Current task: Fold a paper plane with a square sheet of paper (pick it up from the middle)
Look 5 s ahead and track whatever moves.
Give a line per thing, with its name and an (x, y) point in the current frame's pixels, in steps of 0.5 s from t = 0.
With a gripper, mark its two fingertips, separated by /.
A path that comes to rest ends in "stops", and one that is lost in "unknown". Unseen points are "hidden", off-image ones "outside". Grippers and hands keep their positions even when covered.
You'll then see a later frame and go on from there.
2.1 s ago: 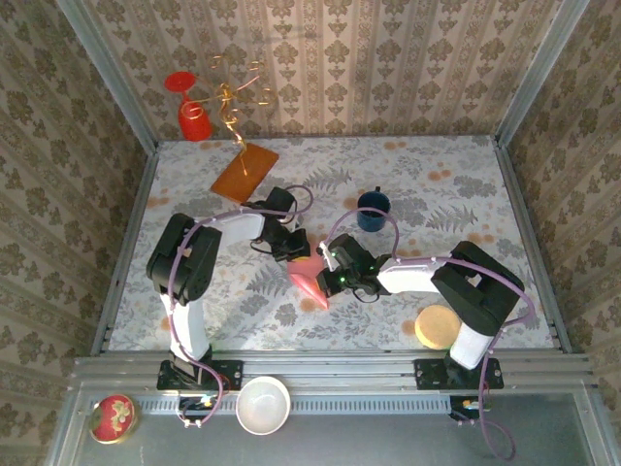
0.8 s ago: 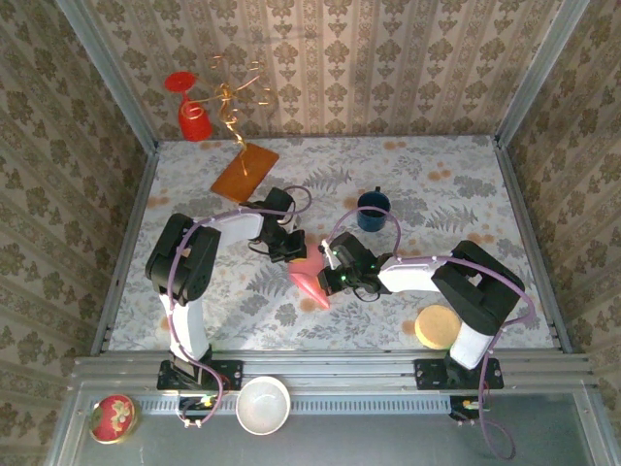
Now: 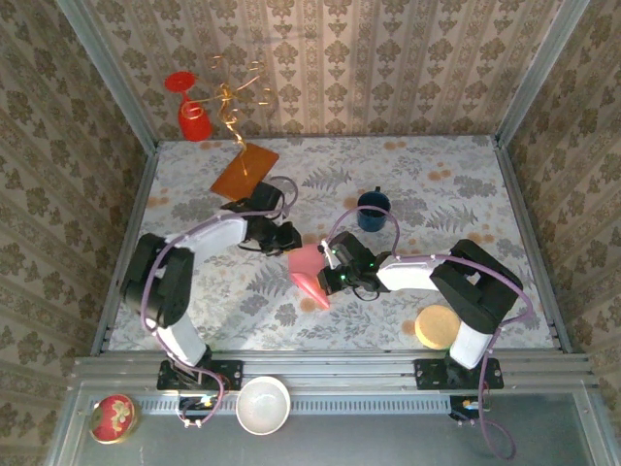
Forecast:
robot's left gripper: (295, 249)/(300, 248) (301, 274)/(303, 273) (311, 277)/(312, 277) (306, 283)/(307, 283) stops
robot's right gripper: (322, 278)/(322, 278) (322, 279)/(323, 279) (322, 279)/(323, 279) (322, 279)/(323, 279) (321, 279)/(322, 279) (321, 279)/(322, 279) (321, 279)/(322, 279) (318, 271)/(329, 269) (323, 270)/(325, 270) (313, 289)/(314, 289) (315, 292)/(315, 292)

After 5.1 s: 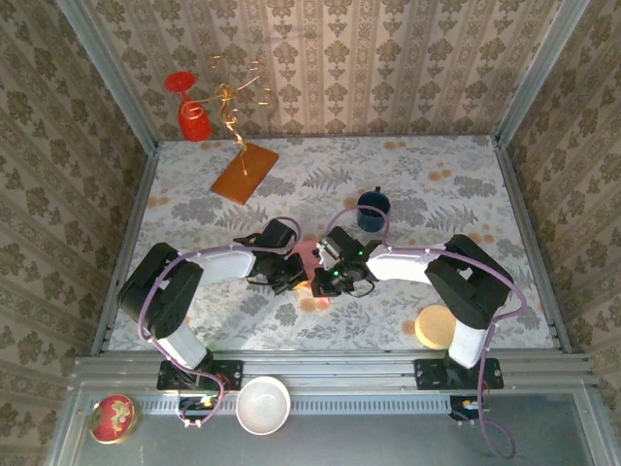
robot's left gripper: (304, 282)/(304, 282) (304, 282)/(304, 282) (304, 282)/(304, 282) (304, 283)/(304, 282) (304, 282)/(305, 282) (305, 280)/(305, 280) (310, 268)/(310, 268) (315, 281)/(316, 281) (313, 283)/(313, 283) (305, 278)/(305, 278) (283, 265)/(283, 265)
robot's right gripper: (315, 293)/(316, 293) (317, 293)/(318, 293) (319, 295)/(320, 294) (328, 303)/(328, 303) (327, 297)/(328, 297) stops

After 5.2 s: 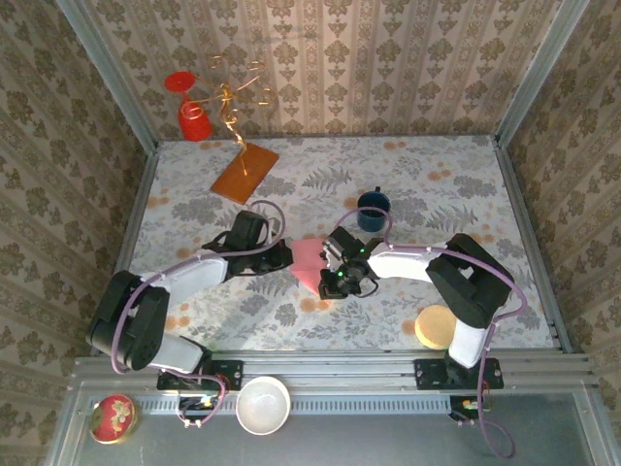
robot's left gripper: (292, 259)/(292, 259) (307, 276)/(307, 276) (306, 277)/(306, 277) (310, 273)/(310, 273) (309, 284)/(310, 284) (307, 283)/(308, 283) (302, 277)/(305, 275) (283, 276)/(292, 270) (286, 277)/(295, 271) (290, 276)/(298, 270) (296, 266)/(303, 260)
robot's right gripper: (325, 297)/(326, 297) (329, 297)/(330, 297) (320, 291)/(320, 291) (320, 292)/(320, 292) (320, 292)/(320, 292) (330, 299)/(331, 299) (336, 294)/(337, 294) (315, 279)/(320, 279) (318, 279)/(325, 280) stops

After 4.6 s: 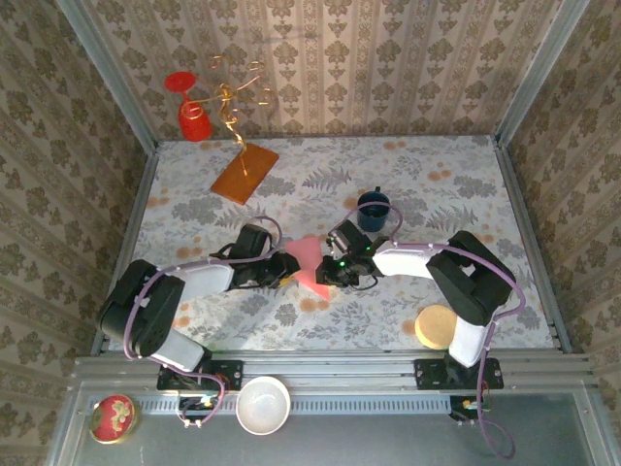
pink sheet of paper: (308, 263) (308, 262) (308, 262) (308, 261) (302, 258) (296, 255) (295, 255) (294, 255) stops
robot's left gripper: (292, 275)/(299, 269) (297, 268)/(303, 262) (302, 267)/(306, 263) (304, 266)/(304, 266) (294, 257)/(295, 257) (293, 260)/(293, 260) (293, 261)/(293, 261) (293, 258)/(293, 258) (293, 258)/(293, 258) (293, 258)/(293, 258) (280, 259)/(286, 252)
robot's right gripper: (319, 279)/(325, 280) (320, 279)/(326, 280) (321, 278)/(326, 279) (319, 273)/(327, 274) (316, 266)/(327, 264) (307, 276)/(316, 271) (304, 276)/(313, 271) (309, 274)/(316, 268) (310, 273)/(315, 269) (310, 273)/(315, 269) (314, 276)/(315, 275)

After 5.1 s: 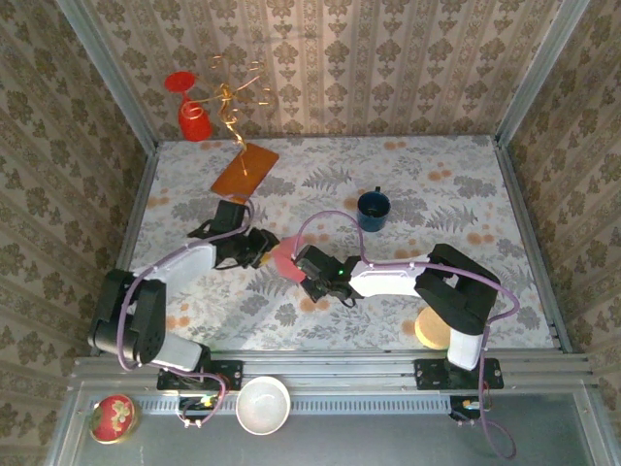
robot's left gripper: (270, 256)/(278, 246) (253, 268)/(262, 257) (261, 272)/(271, 261) (283, 276)/(290, 270) (288, 273)/(295, 268) (289, 274)/(296, 269) (289, 275)/(298, 268) (288, 276)/(297, 269) (288, 276)/(297, 269) (288, 276)/(294, 271) (281, 272)/(287, 268)
robot's right gripper: (314, 277)/(314, 276) (308, 283)/(309, 283) (308, 285)/(308, 285) (314, 286)/(314, 286) (314, 286)/(314, 286) (314, 286)/(315, 286) (313, 285)/(321, 282) (309, 284)/(320, 280) (308, 285)/(317, 281) (311, 283)/(312, 283) (309, 289)/(310, 288)

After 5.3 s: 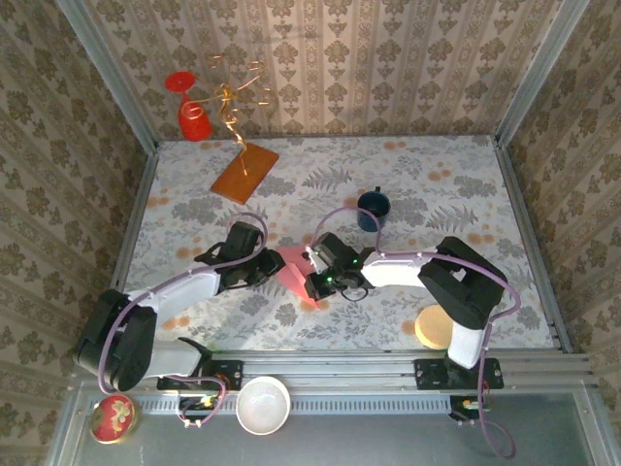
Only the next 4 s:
robot's left gripper: (277, 269)/(282, 264) (290, 273)/(297, 268) (299, 269)/(306, 264) (299, 272)/(307, 266) (297, 274)/(309, 267) (296, 275)/(312, 268) stops
robot's right gripper: (309, 289)/(310, 289) (314, 288)/(315, 288) (316, 283)/(317, 283) (317, 285)/(318, 285) (316, 284)/(319, 284) (327, 276)/(335, 277) (321, 286)/(325, 286) (317, 290)/(321, 290) (319, 293)/(322, 293)

